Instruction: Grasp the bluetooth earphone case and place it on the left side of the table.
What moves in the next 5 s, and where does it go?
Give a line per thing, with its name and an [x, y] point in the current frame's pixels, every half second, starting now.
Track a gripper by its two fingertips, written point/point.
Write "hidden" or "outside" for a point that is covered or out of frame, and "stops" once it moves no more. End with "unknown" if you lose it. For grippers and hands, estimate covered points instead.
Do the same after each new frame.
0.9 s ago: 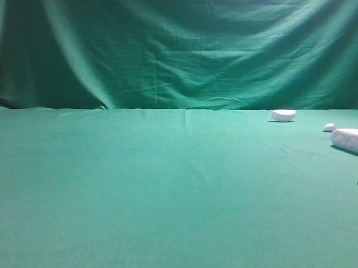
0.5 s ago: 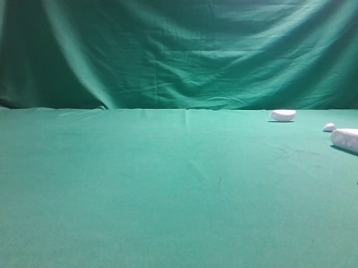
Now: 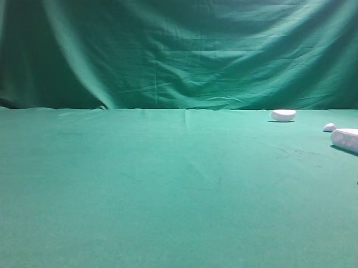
white earphone case: [348, 140] [348, 140] [348, 140] [348, 140] [348, 140] [347, 141] [319, 99] [132, 57] [14, 129] [5, 137] [5, 137]
black robot gripper: outside outside outside outside [335, 129]/[357, 127] [344, 144]/[357, 140] [308, 102]/[339, 99] [123, 58]/[153, 58] [9, 130]/[35, 131] [0, 105]/[43, 106] outside

